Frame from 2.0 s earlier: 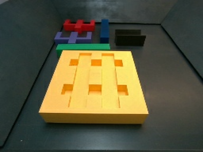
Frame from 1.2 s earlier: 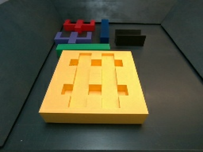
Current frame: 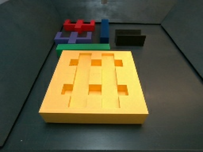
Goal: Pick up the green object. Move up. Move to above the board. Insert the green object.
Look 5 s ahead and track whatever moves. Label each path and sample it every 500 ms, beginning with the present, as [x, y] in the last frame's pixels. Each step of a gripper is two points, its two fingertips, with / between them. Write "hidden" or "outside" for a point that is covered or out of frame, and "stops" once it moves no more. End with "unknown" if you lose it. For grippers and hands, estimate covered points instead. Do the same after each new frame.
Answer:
robot gripper: [104, 3]/[104, 0] [100, 6]/[100, 2] [91, 13]/[92, 9] [86, 23]/[87, 18] [85, 38]/[86, 31] [84, 47]/[85, 39] [83, 53]/[84, 45] [82, 56]/[84, 48] [82, 57]/[83, 50] [82, 55]/[83, 51] [82, 54]/[83, 50]

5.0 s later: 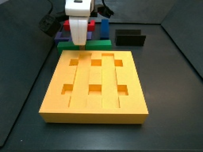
green bar: [85, 47] [85, 47] [85, 45] hidden hidden hidden hidden hidden hidden hidden [97, 6]

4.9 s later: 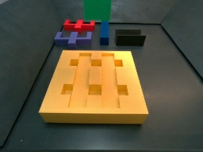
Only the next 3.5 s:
green bar: [98, 1] [92, 28] [85, 48] [86, 60] [85, 67] [83, 71] [81, 74] [81, 76]
robot gripper: outside [103, 37]/[82, 36] [95, 51]/[76, 50] [96, 63]/[78, 62] [95, 69]/[77, 69] [91, 74]/[74, 73] [89, 77]/[72, 76] [89, 79]/[73, 78]

